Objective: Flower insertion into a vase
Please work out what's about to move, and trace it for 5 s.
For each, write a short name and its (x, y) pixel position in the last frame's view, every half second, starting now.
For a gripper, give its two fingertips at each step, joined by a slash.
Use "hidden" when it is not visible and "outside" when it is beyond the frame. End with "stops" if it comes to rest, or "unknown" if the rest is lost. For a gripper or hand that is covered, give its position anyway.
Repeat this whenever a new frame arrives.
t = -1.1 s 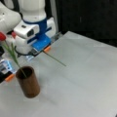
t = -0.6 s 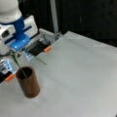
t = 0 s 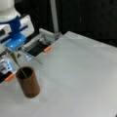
red tulip with green stem: (12, 45) (9, 45) (6, 47) (2, 49) (2, 49) (4, 47) (6, 47) (8, 47) (9, 46) (10, 45) (11, 47)
red tulip with green stem: (12, 54) (10, 55) (8, 57) (7, 59) (6, 59) (7, 58) stops
gripper: (19, 50)/(19, 50) (15, 51)/(16, 51) (8, 53)/(9, 53) (6, 54)/(7, 54) (5, 53)/(6, 52) (6, 51)/(6, 51) (7, 50)/(8, 50) (8, 50)/(9, 50) (9, 48)/(10, 48) (10, 48)/(10, 48) (11, 49)/(12, 49)

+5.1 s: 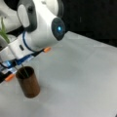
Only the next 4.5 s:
red tulip with green stem: (11, 47) (13, 48) (15, 50) (15, 51) stops
gripper: (12, 50)/(12, 50) (15, 55)/(16, 55) (18, 60)/(19, 60) (14, 62)/(23, 56) (16, 62)/(29, 53) (32, 60)/(44, 49) (45, 58)/(56, 48) (56, 54)/(66, 44) (64, 52)/(74, 42) (67, 52)/(77, 42)

